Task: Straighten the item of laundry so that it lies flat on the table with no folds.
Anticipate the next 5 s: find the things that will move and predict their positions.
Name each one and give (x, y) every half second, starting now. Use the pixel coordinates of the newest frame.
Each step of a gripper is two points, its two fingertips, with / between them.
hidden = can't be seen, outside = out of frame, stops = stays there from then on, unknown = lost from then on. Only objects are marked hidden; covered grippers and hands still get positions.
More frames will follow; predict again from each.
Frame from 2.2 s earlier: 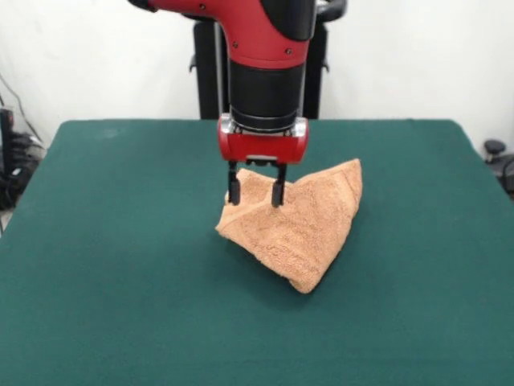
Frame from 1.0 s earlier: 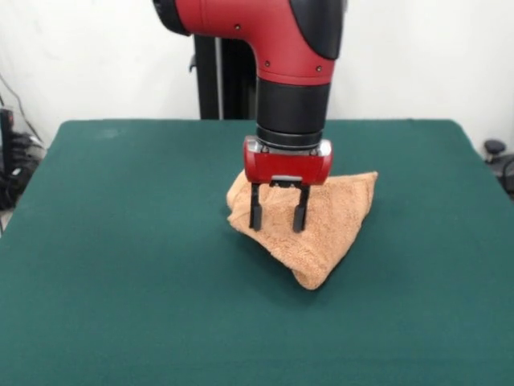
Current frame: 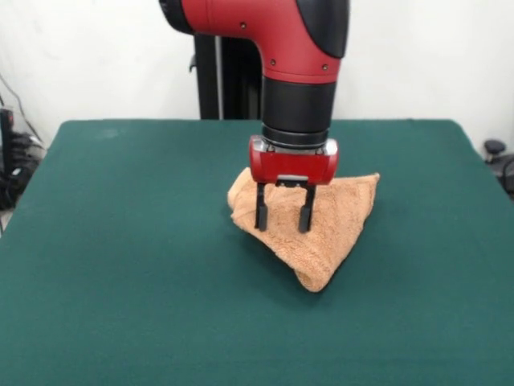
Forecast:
orange towel: (304, 220) (316, 221) (336, 220) (349, 220) (353, 224) (351, 232) (340, 241) (335, 245) (336, 245) (340, 251) (344, 257)
gripper: (300, 229)/(268, 227) (322, 231)/(291, 229) (369, 245)/(337, 242) (387, 253)/(355, 248) (393, 261)/(360, 254) (425, 283)/(392, 274) (453, 300)/(418, 289) (454, 303)/(420, 292) (456, 305)/(421, 293) (491, 326)/(454, 312) outside/(477, 327)

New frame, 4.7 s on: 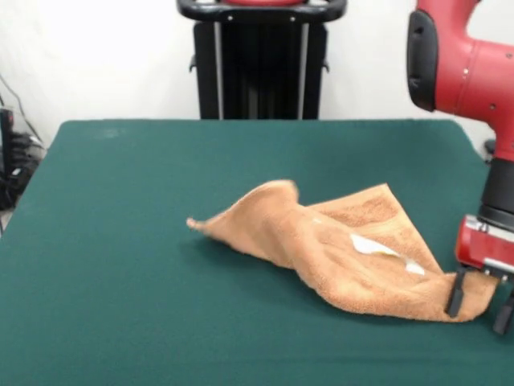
gripper: (496, 331)/(458, 316) outside/(477, 327) (511, 301)/(472, 286) (432, 224)/(396, 210) (398, 180)/(362, 169) (361, 203)/(328, 193) (342, 214)/(309, 206) (326, 218)/(294, 211) (319, 221)/(287, 215) (313, 223)/(282, 217) (308, 221)/(277, 215)

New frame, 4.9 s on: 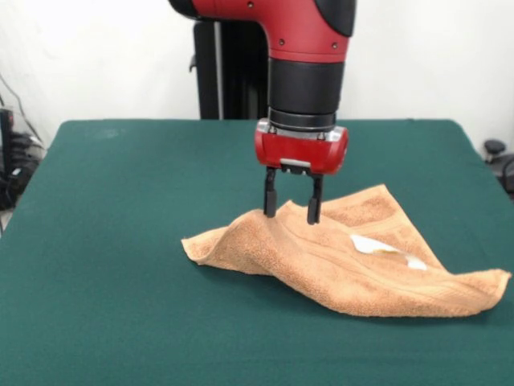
gripper: (308, 221)/(277, 215) (308, 220)/(277, 214) (305, 205)/(272, 199) (291, 198)/(258, 192) (288, 198)/(256, 192) (289, 201)/(258, 195) (299, 211)/(269, 206) (296, 214)/(267, 209) (290, 218)/(262, 213) stops

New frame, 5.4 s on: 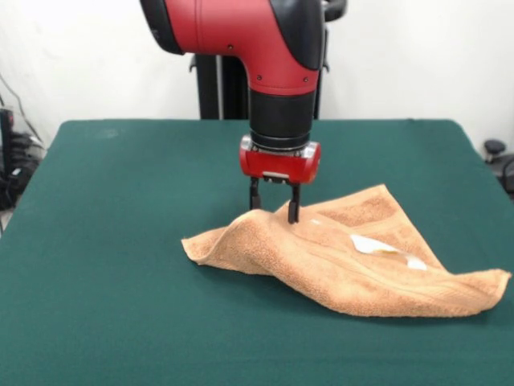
orange towel: (346, 258) (346, 258) (346, 258) (345, 259) (341, 260) (337, 260) (333, 263) (331, 265) stops
gripper: (289, 220)/(261, 215) (278, 217)/(271, 216) (274, 217)/(274, 217) (273, 215)/(273, 215) (275, 202)/(275, 202) (270, 205)/(270, 205) (263, 231)/(263, 231) (254, 265)/(254, 265) (251, 288)/(251, 288) (268, 312)/(268, 312) (324, 323)/(324, 323)

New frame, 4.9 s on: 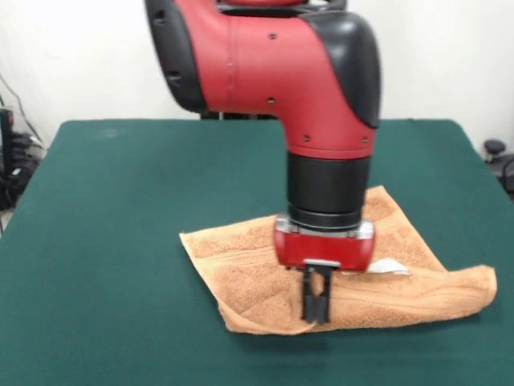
gripper: (311, 321)/(311, 321) (331, 326)/(331, 326) (300, 332)/(300, 332) (281, 336)/(281, 336) (279, 339)/(279, 339) (278, 335)/(278, 335) (247, 300)/(247, 300) (195, 265)/(195, 265) (214, 230)/(214, 230) (233, 216)/(233, 216) (224, 222)/(224, 222)

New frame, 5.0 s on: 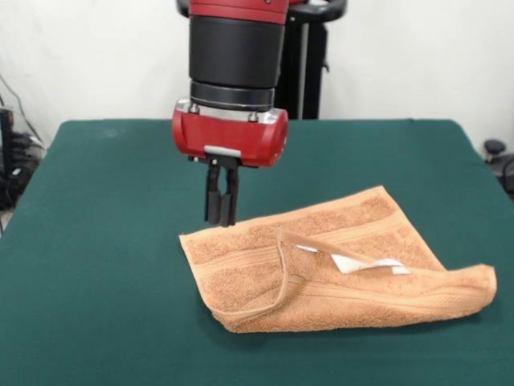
gripper: (224, 222)/(224, 222) (224, 245)/(224, 245) (278, 265)/(278, 265) (306, 274)/(306, 274) (306, 278)/(306, 278) (309, 265)/(309, 265) (326, 166)/(326, 166) (316, 121)/(316, 121) (305, 116)/(305, 116) (305, 124)/(305, 124) (301, 157)/(301, 157)

